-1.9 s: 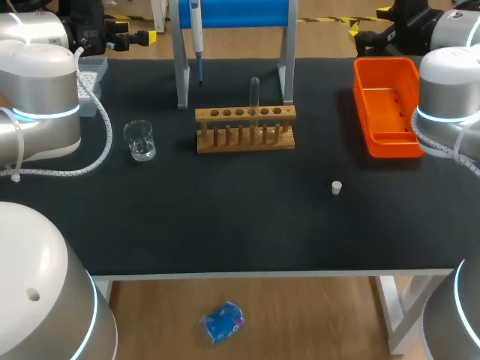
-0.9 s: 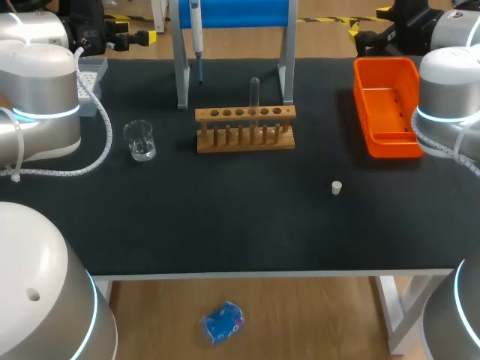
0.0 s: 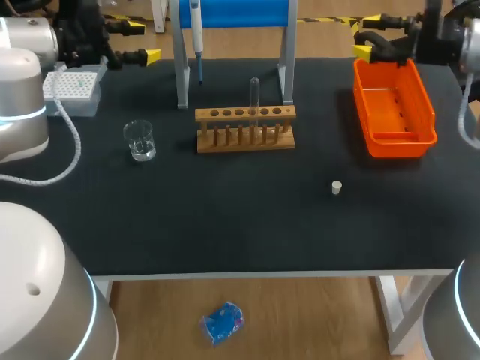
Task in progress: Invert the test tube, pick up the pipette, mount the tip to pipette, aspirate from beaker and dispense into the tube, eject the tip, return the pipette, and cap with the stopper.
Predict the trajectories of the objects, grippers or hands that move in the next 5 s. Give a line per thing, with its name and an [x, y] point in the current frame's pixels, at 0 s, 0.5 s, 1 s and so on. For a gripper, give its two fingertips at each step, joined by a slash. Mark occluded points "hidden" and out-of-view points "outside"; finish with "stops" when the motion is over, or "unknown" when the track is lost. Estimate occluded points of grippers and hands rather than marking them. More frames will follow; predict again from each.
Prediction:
robot's left gripper: [146, 29]/[160, 51] [156, 35]/[166, 59] [173, 60]/[180, 88] [173, 61]/[181, 89] [188, 81]/[196, 106] stops
robot's right gripper: [350, 48]/[358, 24] [352, 58]/[351, 32] [327, 96]/[317, 71] [326, 94]/[314, 70] [299, 105]/[287, 80] [277, 105]/[266, 82] [265, 104]/[256, 81] [256, 106]/[249, 82] [251, 105]/[247, 84] [245, 101]/[243, 89] [246, 97]/[245, 92]

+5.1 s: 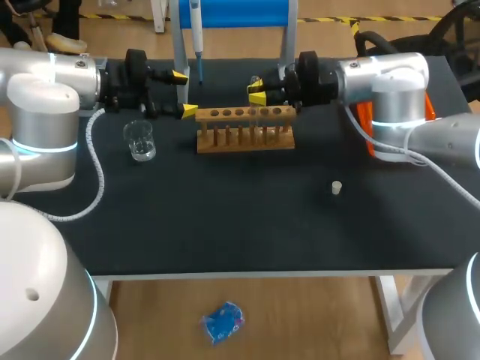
clear glass test tube: [254, 106] [254, 103] [254, 98] [254, 92] [255, 85] [260, 82] [269, 87] [275, 96] [279, 100] stops
robot's left gripper: [188, 81]/[197, 107] [188, 81]/[197, 107] [188, 81]/[197, 107] [188, 81]/[197, 107] [188, 81]/[197, 107] [188, 81]/[197, 107] [188, 81]/[197, 107] [193, 81]/[200, 110] [198, 91]/[204, 130] [207, 96]/[209, 136] [204, 101]/[208, 137]
robot's right gripper: [246, 97]/[245, 92] [246, 93]/[245, 88] [246, 87]/[245, 82] [246, 82]/[245, 76] [248, 74]/[246, 68] [251, 63]/[249, 58] [264, 70]/[262, 69] [266, 70]/[264, 70] [267, 68]/[266, 73] stops

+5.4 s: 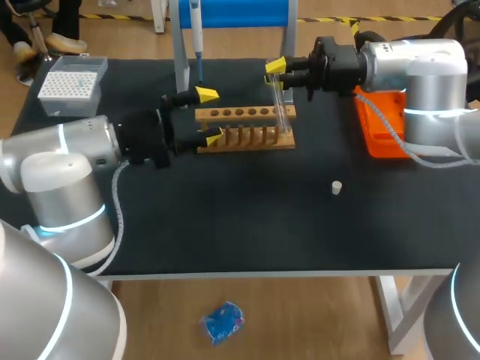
clear glass test tube: [277, 97] [270, 99] [261, 101] [248, 101] [248, 101] [248, 101] [247, 101] [241, 100] [232, 99] [228, 98] [228, 88]
robot's left gripper: [219, 98]/[223, 131] [241, 95]/[240, 129] [245, 93]/[245, 125] [263, 98]/[261, 129] [260, 105]/[258, 119] [261, 107]/[259, 119] [259, 110]/[259, 117] [255, 105]/[255, 113] [240, 94]/[241, 104] [239, 90]/[241, 100] [238, 77]/[242, 86]
robot's right gripper: [263, 70]/[262, 78] [253, 75]/[252, 82] [248, 75]/[247, 83] [235, 77]/[234, 84] [235, 76]/[234, 84] [234, 77]/[233, 84] [233, 78]/[232, 85] [240, 65]/[237, 87] [257, 59]/[256, 74] [258, 64]/[256, 68] [268, 89]/[265, 74]

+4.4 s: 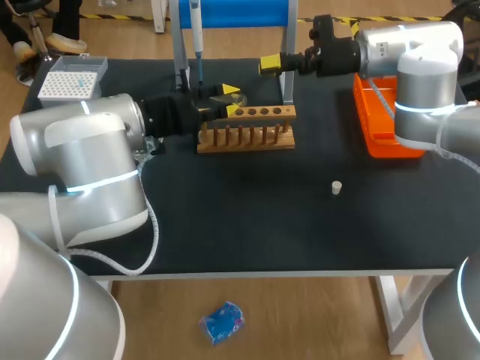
clear glass test tube: [228, 99] [228, 90] [233, 85] [245, 75] [249, 71] [254, 72] [257, 73] [255, 73] [252, 75] [253, 78] [253, 82]
robot's left gripper: [239, 92]/[241, 102] [238, 76]/[241, 85] [241, 72]/[245, 80] [252, 58]/[256, 65] [257, 54]/[261, 61] [262, 55]/[265, 62] [266, 57]/[269, 63] [262, 58]/[265, 64] [258, 60]/[262, 66] [259, 64]/[263, 70] [259, 68]/[262, 73]
robot's right gripper: [258, 63]/[256, 70] [266, 86]/[263, 73] [270, 89]/[265, 70] [291, 107]/[286, 79] [292, 110]/[287, 83] [291, 122]/[285, 93] stops

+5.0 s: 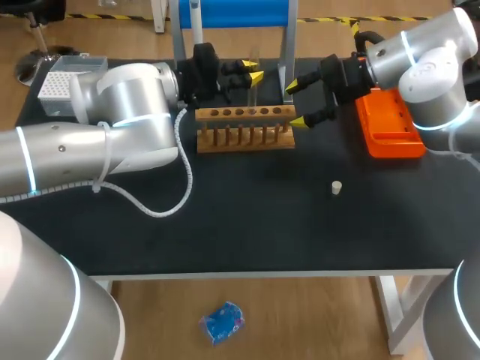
clear glass test tube: [253, 82] [253, 87] [253, 92] [252, 98] [252, 101] stops
robot's left gripper: [259, 67]/[262, 73] [258, 72]/[261, 78] [258, 78]/[261, 83] [257, 84]/[260, 89] [256, 86]/[260, 92] [235, 71]/[250, 93] [198, 68]/[218, 89] [189, 69]/[210, 91] [161, 66]/[184, 86] [106, 67]/[133, 83] [88, 67]/[115, 80]
robot's right gripper: [289, 124]/[284, 96] [289, 124]/[284, 96] [289, 124]/[284, 96] [289, 124]/[284, 96] [289, 124]/[284, 96] [289, 124]/[284, 96] [289, 124]/[284, 96] [289, 124]/[284, 96] [291, 124]/[287, 95] [301, 142]/[295, 113] [305, 166]/[295, 135]

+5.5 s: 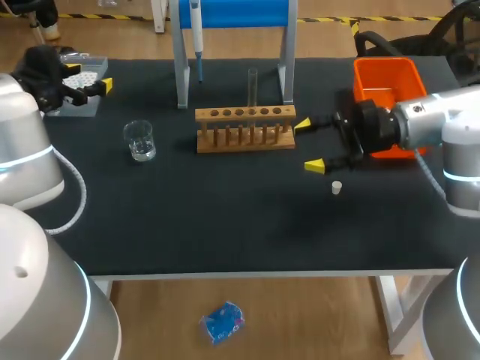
robot's left gripper: [81, 68]/[109, 80] [69, 71]/[97, 83] [61, 73]/[89, 85] [64, 72]/[89, 84] [64, 69]/[89, 83] [72, 71]/[82, 77] [74, 72]/[83, 78] [77, 74]/[84, 78] [78, 76]/[85, 80] [80, 78]/[86, 81] [82, 79]/[84, 80]
robot's right gripper: [301, 165]/[292, 134] [298, 188]/[290, 156] stops

